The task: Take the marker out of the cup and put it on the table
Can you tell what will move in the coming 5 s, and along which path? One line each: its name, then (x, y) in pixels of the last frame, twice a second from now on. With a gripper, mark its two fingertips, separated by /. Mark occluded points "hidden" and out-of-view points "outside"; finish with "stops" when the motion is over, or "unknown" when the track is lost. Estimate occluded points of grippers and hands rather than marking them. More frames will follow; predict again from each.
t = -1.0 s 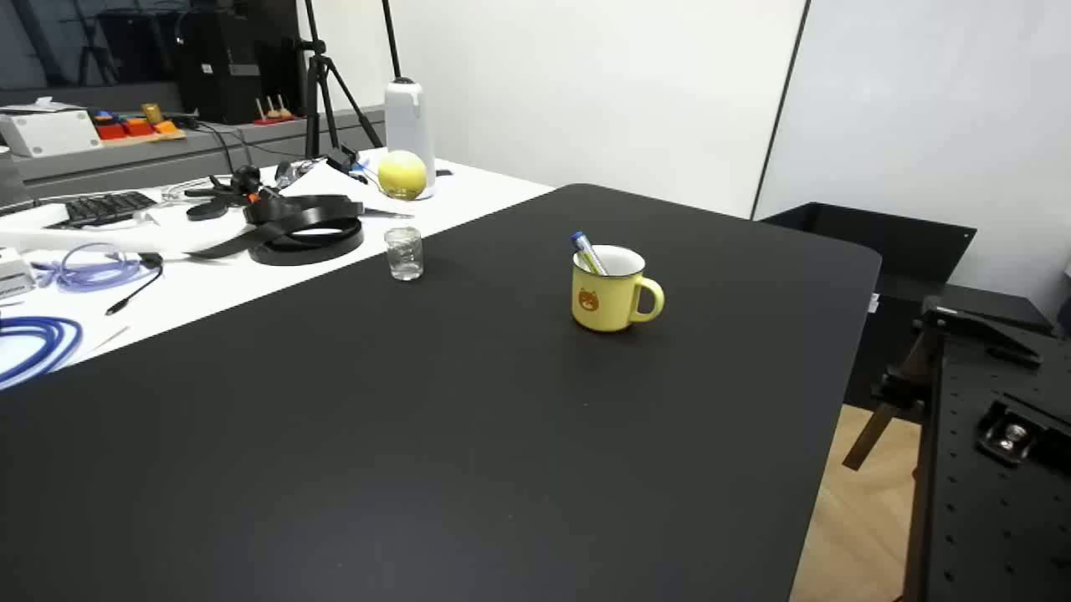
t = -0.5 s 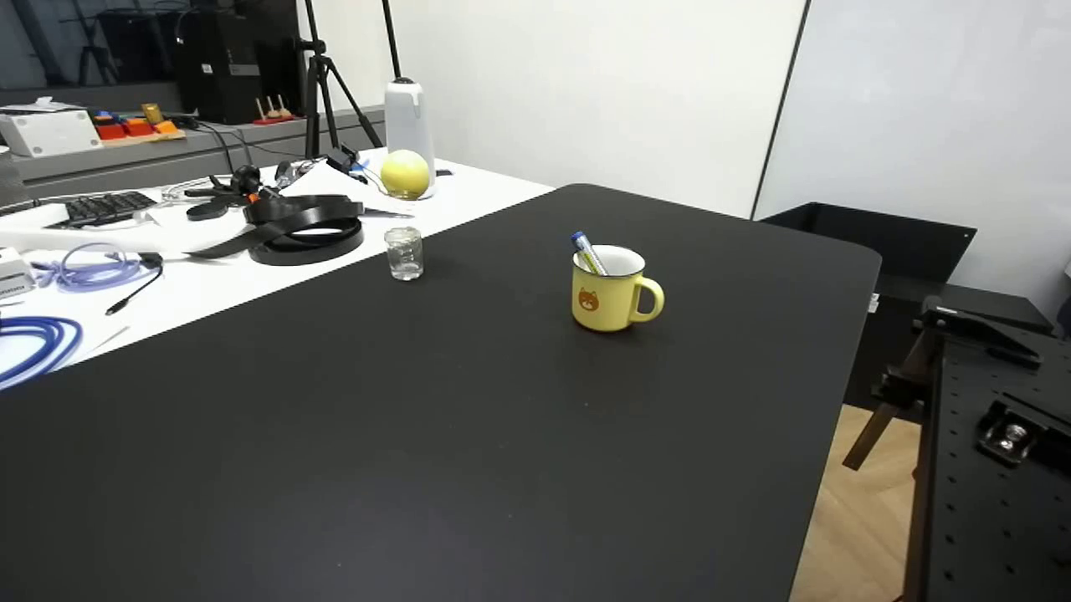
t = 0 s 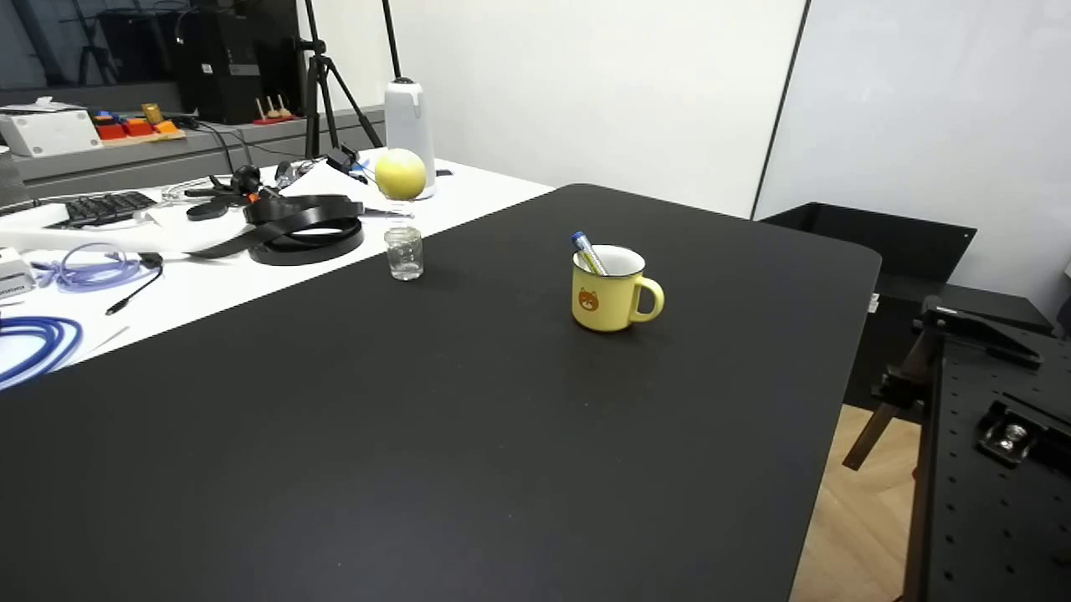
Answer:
gripper: outside outside outside (787, 63)/(732, 66) (721, 121)/(681, 132) (706, 122)/(667, 134) (612, 167)/(575, 188) (563, 203)/(522, 220) (578, 217)/(537, 233) (588, 225)/(549, 240) (587, 240)/(569, 247)

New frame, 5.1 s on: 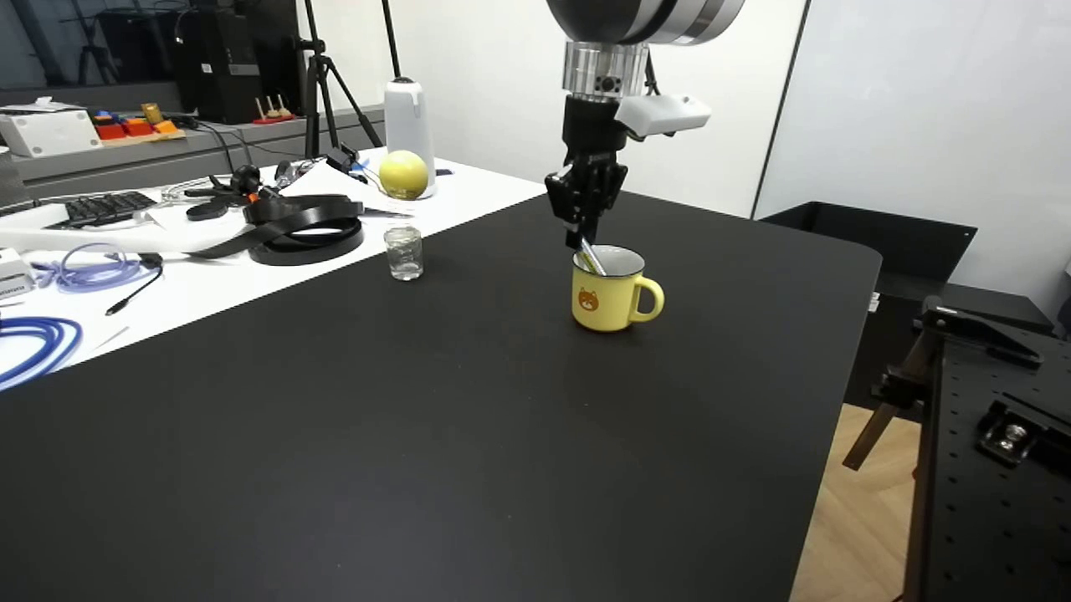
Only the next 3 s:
marker with blue cap: (601, 274) (602, 259) (587, 218) (569, 219) (561, 263) (557, 304) (553, 344)
gripper: (587, 241)/(575, 246) (588, 227)/(579, 231) (568, 173)/(558, 178) (540, 171)/(530, 173) (532, 229)/(522, 232) (537, 268)/(528, 271) (542, 281)/(520, 287)

